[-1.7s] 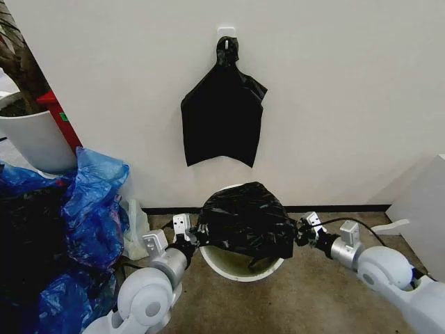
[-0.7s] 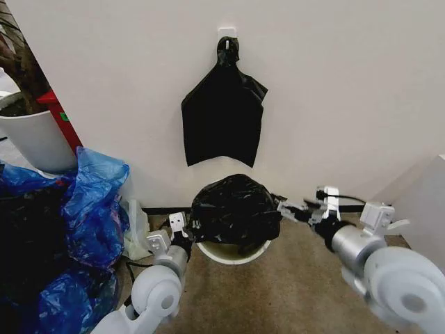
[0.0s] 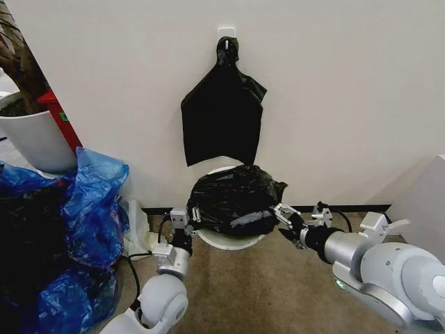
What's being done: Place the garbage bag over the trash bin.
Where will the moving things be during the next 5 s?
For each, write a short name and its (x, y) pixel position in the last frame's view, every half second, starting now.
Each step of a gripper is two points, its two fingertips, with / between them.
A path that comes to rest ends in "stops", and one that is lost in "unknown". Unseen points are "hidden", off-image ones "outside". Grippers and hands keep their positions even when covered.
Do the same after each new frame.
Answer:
black garbage bag: (235, 200) (238, 202) (240, 204) (237, 207) (235, 209) (236, 207) (232, 215) (229, 247) (238, 255) (244, 258) (249, 257)
white trash bin: (232, 209) (234, 210) (232, 208) (229, 202) (227, 196) (224, 195) (221, 201) (222, 232) (233, 237) (238, 241) (246, 248)
robot's left gripper: (195, 194)/(195, 194) (199, 195)/(199, 195) (195, 198)/(196, 198) (186, 197)/(187, 197) (189, 200)/(189, 200) (188, 200)/(189, 200) (185, 204)/(185, 204) (185, 221)/(185, 221) (196, 224)/(197, 224) (200, 227)/(200, 227) (205, 228)/(206, 228)
robot's right gripper: (279, 226)/(267, 206) (267, 222)/(263, 213) (265, 227)/(265, 227) (259, 253)/(259, 253) (266, 254)/(266, 254) (277, 252)/(275, 251) (301, 250)/(282, 248) (291, 198)/(261, 218) (267, 214)/(248, 243) (267, 213)/(258, 226) (271, 213)/(271, 213)

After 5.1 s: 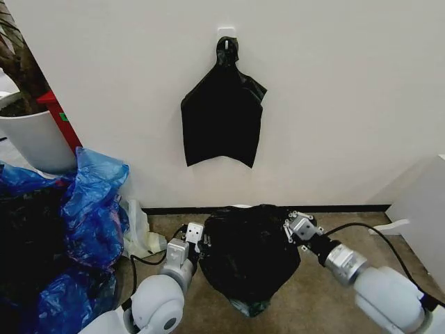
black garbage bag: (250, 256) (256, 260) (262, 264) (267, 266) (260, 252) (253, 243) (245, 237) (235, 228) (233, 220) (234, 216) (235, 217)
white trash bin: (248, 249) (254, 256) (260, 259) (266, 262) (260, 247) (251, 239) (243, 236) (234, 230) (235, 224) (237, 222) (239, 223)
robot's left gripper: (207, 227)/(207, 227) (218, 227)/(218, 227) (227, 221)/(227, 221) (235, 218)/(235, 218) (223, 213)/(224, 213) (211, 222)/(212, 222) (210, 233)/(210, 233) (198, 232)/(199, 231) (196, 227)/(196, 227) stops
robot's right gripper: (275, 208)/(275, 208) (280, 209)/(280, 209) (285, 215)/(285, 215) (287, 218)/(287, 218) (294, 211)/(289, 218) (309, 189)/(290, 206) (329, 204)/(307, 215) (309, 232)/(294, 225) (289, 257)/(273, 245) (303, 270)/(286, 259) (302, 261)/(285, 250)

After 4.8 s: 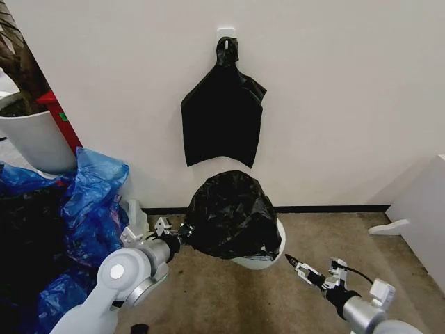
black garbage bag: (234, 217) (237, 217) (242, 218) (243, 219) (232, 217) (228, 228) (238, 250) (245, 257) (252, 264) (254, 267) (255, 268)
white trash bin: (238, 223) (240, 223) (244, 221) (243, 219) (232, 218) (228, 228) (238, 248) (245, 252) (252, 257) (254, 260) (255, 262)
robot's left gripper: (198, 226)/(198, 226) (199, 227)/(199, 227) (205, 225)/(205, 225) (207, 225)/(207, 225) (196, 220)/(196, 220) (188, 216)/(189, 216) (206, 223)/(206, 223) (225, 225)/(225, 225) (230, 224)/(230, 225) (238, 235)/(238, 236) (244, 241)/(244, 242)
robot's right gripper: (305, 266)/(287, 256) (290, 249)/(274, 236) (305, 267)/(285, 254) (309, 268)/(289, 257) (301, 263)/(276, 260) (311, 223)/(283, 224) (286, 195)/(268, 196) (308, 211)/(298, 223) (304, 223)/(293, 230) (302, 214)/(289, 220) (307, 212)/(293, 216)

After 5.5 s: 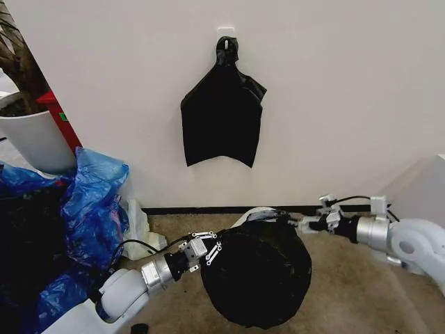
black garbage bag: (256, 270) (262, 279) (263, 282) (263, 274) (261, 272) (260, 274) (256, 260) (246, 247) (251, 250) (257, 247) (260, 243)
white trash bin: (256, 265) (262, 275) (263, 279) (263, 272) (261, 272) (260, 274) (256, 260) (246, 247) (251, 250) (257, 247) (260, 244)
robot's left gripper: (233, 229)/(233, 229) (239, 237)/(239, 237) (248, 249)/(248, 249) (238, 231)/(238, 231) (238, 238)/(238, 238) (235, 235)/(235, 235) (233, 230)/(233, 230) (213, 219)/(213, 219) (216, 229)/(216, 229) (223, 224)/(223, 224) (225, 219)/(225, 219)
robot's right gripper: (297, 206)/(283, 212) (291, 214)/(277, 222) (300, 215)/(285, 220) (299, 208)/(285, 215) (295, 201)/(281, 204) (312, 220)/(301, 228) (320, 221)/(310, 228) (328, 180)/(308, 179) (289, 199)/(264, 203) (263, 233)/(253, 230) (251, 235)/(251, 235)

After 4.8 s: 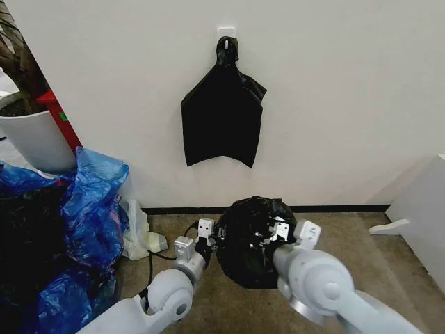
black garbage bag: (257, 243) (263, 244) (269, 245) (272, 246) (263, 244) (263, 244) (268, 244) (263, 243) stops
white trash bin: (257, 244) (263, 245) (269, 246) (271, 246) (263, 245) (263, 245) (268, 244) (263, 244) stops
robot's right gripper: (252, 235)/(251, 234) (251, 234)/(251, 234) (255, 235)/(255, 235) (257, 234)/(257, 234) (246, 234)/(246, 234) (253, 228)/(253, 228) (259, 226)/(259, 226) (255, 226)/(255, 225) (246, 241)/(246, 241) (249, 246)/(249, 245) (248, 235)/(248, 235)

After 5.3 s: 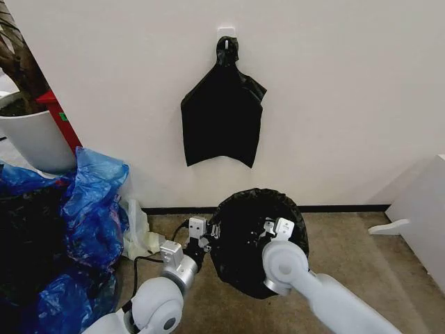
black garbage bag: (259, 243) (264, 246) (259, 248) (259, 250) (261, 250) (250, 245) (250, 242) (254, 244) (241, 246) (235, 237) (229, 234)
white trash bin: (259, 244) (264, 247) (259, 249) (259, 250) (261, 250) (250, 246) (250, 243) (254, 244) (241, 246) (235, 238) (230, 235)
robot's left gripper: (219, 214)/(220, 214) (221, 217)/(222, 217) (219, 219)/(219, 219) (219, 219)/(219, 219) (221, 218)/(221, 218) (213, 219)/(213, 219) (210, 216)/(210, 216) (214, 214)/(214, 214) (206, 222)/(206, 222) (200, 225)/(200, 225) (194, 231)/(194, 231)
robot's right gripper: (253, 234)/(253, 234) (263, 236)/(263, 236) (254, 233)/(254, 233) (235, 226)/(235, 226) (235, 224)/(235, 224) (234, 223)/(233, 223) (235, 242)/(235, 242) (240, 244)/(240, 244) (228, 222)/(228, 222) (245, 211)/(245, 211) (279, 197)/(269, 197)

